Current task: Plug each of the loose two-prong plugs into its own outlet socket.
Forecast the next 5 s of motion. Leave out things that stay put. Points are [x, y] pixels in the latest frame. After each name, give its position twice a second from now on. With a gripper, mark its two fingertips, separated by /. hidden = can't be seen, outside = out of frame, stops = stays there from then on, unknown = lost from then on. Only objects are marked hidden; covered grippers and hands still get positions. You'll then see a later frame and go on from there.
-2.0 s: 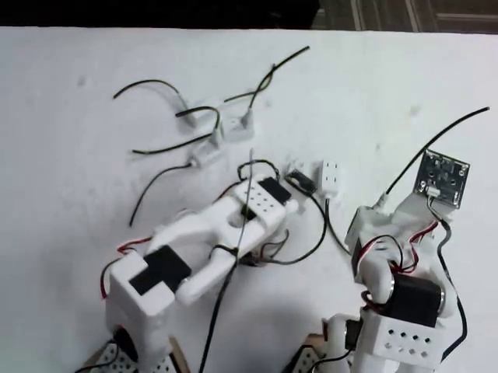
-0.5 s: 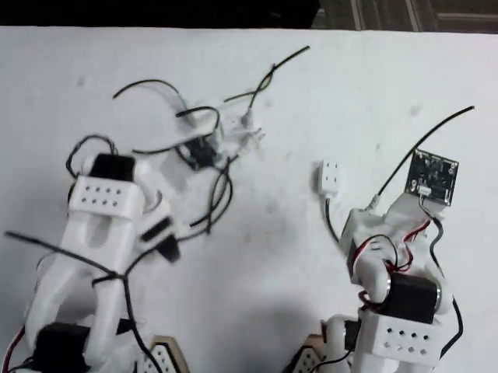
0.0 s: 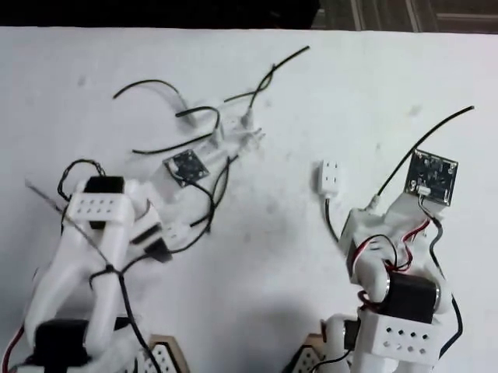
white socket block with black cord: [172, 234] hidden hidden [218, 235] stops
white two-prong plug with black cord: [372, 207] [372, 207] [371, 207] [365, 208] [328, 208] [253, 220] [231, 228] [221, 237] [216, 241] hidden hidden
left gripper: [161, 224]/[170, 250] [178, 221]/[187, 245] [197, 221]/[208, 244] [197, 219]/[215, 239] [155, 217]/[176, 230] [115, 222]/[132, 223] [134, 194]/[168, 195] [164, 188]/[204, 197] [157, 193]/[197, 203] [133, 206]/[159, 211] [120, 224]/[129, 222]
right gripper: [362, 211]/[377, 216] [362, 211]/[377, 216] [361, 212]/[377, 217] [356, 212]/[372, 216] [320, 210]/[336, 211] [244, 220]/[261, 212] [224, 230]/[238, 221] [212, 241]/[226, 231] [206, 246]/[220, 236] [202, 244]/[215, 235] [200, 240]/[213, 232]

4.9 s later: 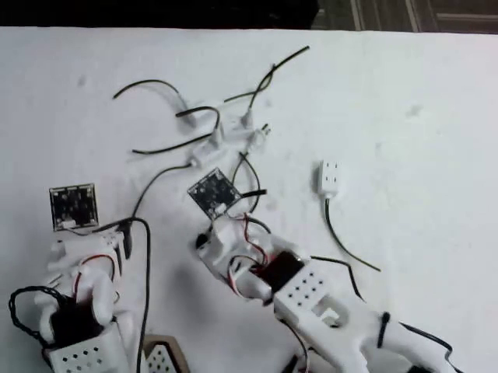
white socket block with black cord: [218, 235] hidden hidden hidden hidden hidden hidden hidden [197, 208] stops
right gripper: [200, 241]/[212, 232] [202, 236]/[214, 228] [201, 235]/[213, 227] [200, 236]/[212, 227] [207, 242]/[217, 232] [209, 242]/[219, 232] [198, 232]/[208, 222] [171, 211]/[182, 201] [189, 206]/[211, 192] [209, 187]/[233, 174] [230, 165]/[253, 155]

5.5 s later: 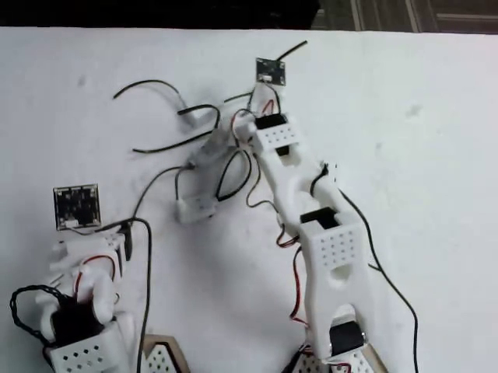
white two-prong plug with black cord: hidden [278, 138] [293, 136] [303, 147] [307, 152] [306, 154] [302, 156] [299, 153] [298, 120] [301, 110] [298, 123]
right gripper: [250, 144]/[272, 136] [271, 138]/[285, 139] [287, 132]/[299, 139] [299, 141]/[309, 152] [304, 146]/[312, 159] [302, 148]/[309, 161] [298, 149]/[305, 162] [296, 146]/[303, 159] [297, 116]/[306, 128] [301, 104]/[311, 115] [298, 115]/[307, 127]

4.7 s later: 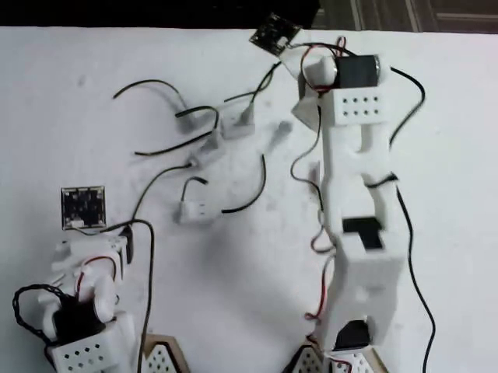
white socket block with black cord: [198, 212] [198, 212] [198, 212] [198, 212] [198, 212] [197, 212] [197, 212] [194, 212] [189, 205] [185, 200] [184, 200]
white two-prong plug with black cord: [184, 209] [184, 209] [184, 209] [184, 209] [184, 209] [183, 208] [183, 208] [181, 205] [177, 196] [174, 190] [173, 190]
white two-prong plug with black cord: [303, 117] [295, 128] [287, 139] [272, 156] [265, 158] [258, 160] [255, 164] [252, 177] [254, 185] [254, 190] [251, 192]
right gripper: [303, 108]/[313, 119] [295, 120]/[303, 132] [287, 132]/[292, 146] [269, 145]/[275, 161] [261, 146]/[266, 165] [264, 147]/[276, 182] [249, 157]/[266, 187] [244, 167]/[257, 188] [244, 169]/[257, 192] [243, 170]/[257, 195] [239, 173]/[253, 200]

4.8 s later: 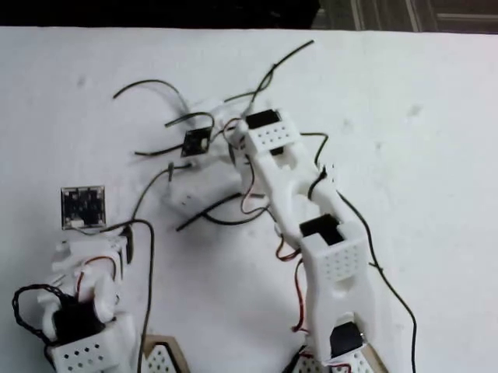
white two-prong plug with black cord: [253, 191] [247, 192] [242, 193] [240, 194] [237, 195] [238, 192] [240, 189] [242, 186] [241, 211] [235, 237] [231, 237]
right gripper: [242, 171]/[256, 197] [235, 176]/[249, 205] [229, 182]/[241, 214] [229, 185]/[238, 214] [231, 186]/[238, 204] [233, 185]/[241, 199] [236, 184]/[245, 196] [238, 183]/[249, 193] [236, 211]/[248, 214] [230, 236]/[242, 231] [225, 237]/[237, 232]

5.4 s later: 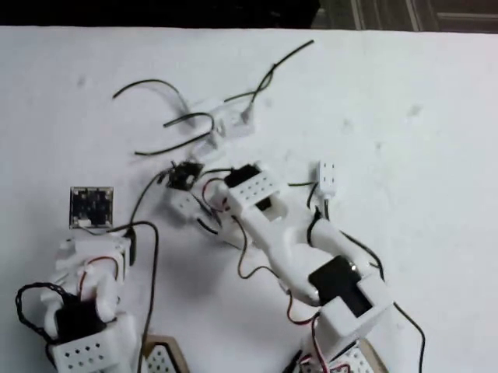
white two-prong plug with black cord: [226, 235] [240, 231] [304, 183] [345, 218] [350, 228] [351, 235] [350, 237] stops
left gripper: [126, 228]/[134, 228] [126, 228]/[134, 227] [121, 208]/[128, 204] [142, 187]/[184, 200] [206, 174]/[250, 191] [263, 167]/[305, 190] [288, 181]/[326, 206] [303, 190]/[335, 215] [301, 195]/[325, 214] [298, 199]/[315, 212] [259, 205]/[274, 219]
right gripper: [221, 235]/[233, 230] [234, 232]/[246, 225] [296, 192]/[314, 187] [335, 217]/[352, 213] [340, 227]/[357, 224] [341, 234]/[358, 231] [340, 235]/[357, 232] stops

